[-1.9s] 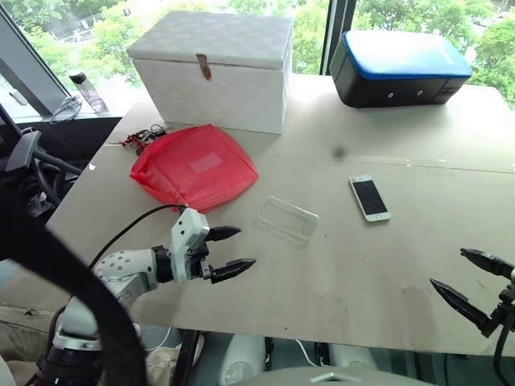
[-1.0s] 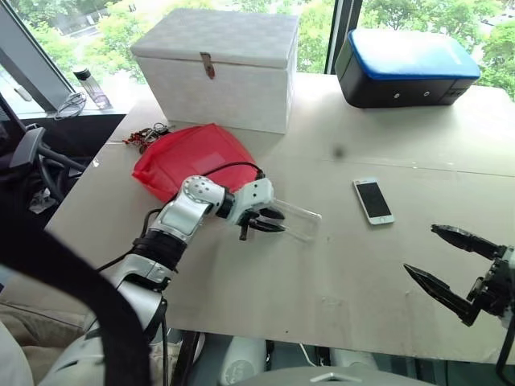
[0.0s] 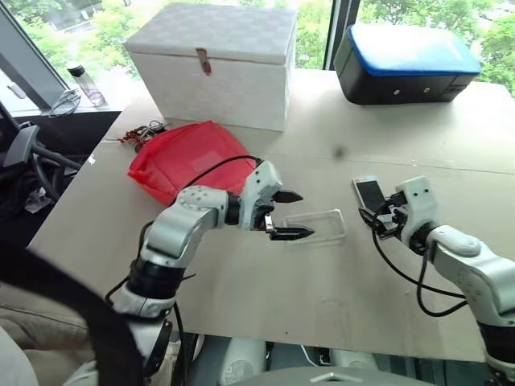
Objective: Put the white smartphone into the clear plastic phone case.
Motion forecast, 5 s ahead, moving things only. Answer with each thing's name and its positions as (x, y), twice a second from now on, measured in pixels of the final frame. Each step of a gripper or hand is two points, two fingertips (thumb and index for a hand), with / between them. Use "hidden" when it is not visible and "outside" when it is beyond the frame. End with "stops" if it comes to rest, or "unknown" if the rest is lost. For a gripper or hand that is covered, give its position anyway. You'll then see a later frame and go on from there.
white smartphone: (373, 198) (374, 200) (368, 201) (334, 218) (327, 221) (323, 221) (321, 223) (322, 222) (318, 221) (323, 221) (329, 218)
left gripper: (303, 199)/(315, 232) (270, 197)/(286, 233) (262, 201)/(279, 234) (251, 217)/(266, 250) (244, 231)/(262, 262) (241, 231)/(261, 260) (240, 226)/(261, 257) (244, 227)/(264, 256) (253, 230)/(266, 249) (266, 232)/(269, 236) (279, 220)/(281, 224)
right gripper: (383, 202)/(359, 210) (379, 192)/(358, 208) (378, 196)/(357, 211) (337, 206)/(333, 233) (323, 207)/(328, 236) (319, 207)/(328, 235) (317, 209)/(329, 236) (334, 203)/(339, 223) (350, 202)/(352, 207) (303, 224)/(304, 228) (334, 219)/(335, 223)

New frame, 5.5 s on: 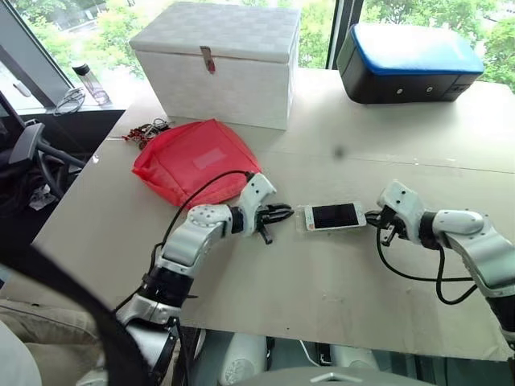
white smartphone: (335, 216) (328, 218) (320, 217) (313, 214) (313, 214) (318, 213) (318, 213) (317, 215) (317, 219) (316, 222) (317, 224)
clear plastic phone case: (325, 219) (325, 218) (319, 218) (312, 216) (313, 215) (317, 215) (317, 215) (317, 217) (316, 221) (316, 224) (317, 226)
left gripper: (291, 207)/(294, 211) (287, 204)/(290, 209) (286, 205)/(289, 210) (281, 204)/(284, 209) (278, 204)/(280, 209) (284, 202)/(287, 206) (308, 209)/(310, 214) (307, 211)/(309, 216) (305, 215)/(308, 220) stops
right gripper: (365, 214)/(365, 218) (365, 219)/(366, 223) (351, 221)/(352, 225) (341, 220)/(342, 223) (350, 226)/(351, 230) (357, 220)/(357, 223) (338, 204)/(339, 208) (337, 211)/(338, 215) (334, 213)/(335, 217) (332, 217)/(333, 221) (332, 218)/(333, 222)
human hand on the left: outside outside outside outside outside outside outside (8, 333)/(29, 318) (35, 334)/(59, 317) (46, 344)/(70, 328) (45, 351)/(71, 334)

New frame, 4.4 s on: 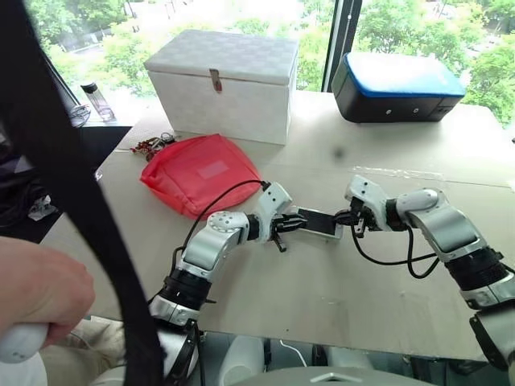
white smartphone: (315, 222) (317, 224) (318, 226) (320, 228) stops
clear plastic phone case: (315, 224) (317, 225) (318, 227) (320, 228) stops
right gripper: (332, 216)/(333, 220) (332, 218)/(333, 222) (332, 219)/(333, 223) (333, 221)/(334, 225) (340, 222)/(340, 226) (344, 224)/(344, 227) (337, 231)/(338, 235) (337, 236)/(338, 240) (336, 236)/(337, 240) (336, 236)/(337, 240) (341, 234)/(341, 238)
human hand on the left: (46, 343)/(70, 326) (45, 349)/(71, 333) (45, 356)/(72, 339) (43, 366)/(72, 347) (42, 376)/(72, 355) (32, 362)/(55, 346) outside outside (31, 384)/(55, 370) (35, 380)/(63, 364) (34, 376)/(59, 359)

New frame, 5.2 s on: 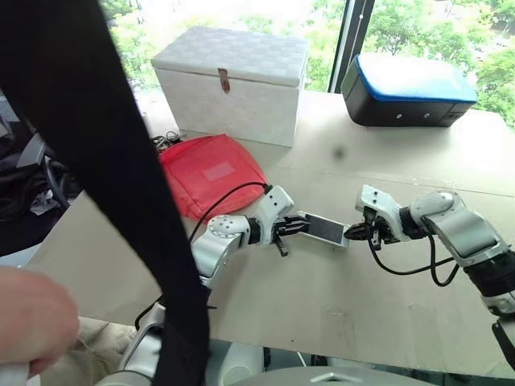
white smartphone: (323, 229) (319, 224) (323, 220) (324, 221) (316, 220) (319, 220) (323, 222) (324, 223) (325, 225) (327, 229) (327, 230)
clear plastic phone case: (323, 230) (319, 225) (323, 222) (324, 223) (316, 220) (319, 222) (323, 223) (324, 225) (325, 227) (327, 230) (327, 231)
left gripper: (307, 220)/(309, 224) (304, 213)/(307, 217) (278, 207)/(281, 211) (291, 211)/(295, 216) (284, 210)/(287, 214) (296, 212)/(298, 218) (311, 215)/(314, 221) (313, 218)/(315, 224) (314, 221)/(316, 228) (315, 224)/(318, 230) (316, 226)/(319, 232)
human hand on the left: (31, 374)/(52, 359) outside outside outside outside outside outside (2, 356)/(26, 339) (14, 346)/(44, 328) (26, 347)/(58, 328) (42, 341)/(68, 323)

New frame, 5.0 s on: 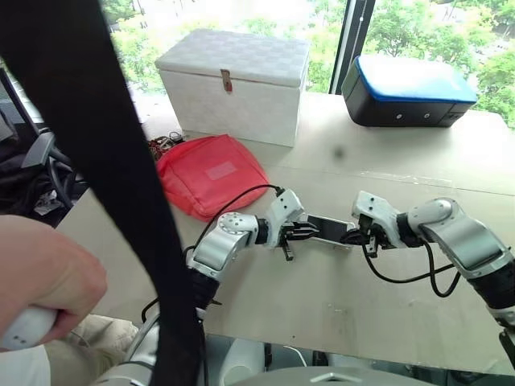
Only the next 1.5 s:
left gripper: (316, 226)/(319, 232) (304, 217)/(311, 228) (287, 206)/(300, 223) (270, 195)/(290, 218)
right gripper: (340, 237)/(340, 240) (364, 234)/(357, 245) (391, 233)/(376, 253) (418, 232)/(394, 261)

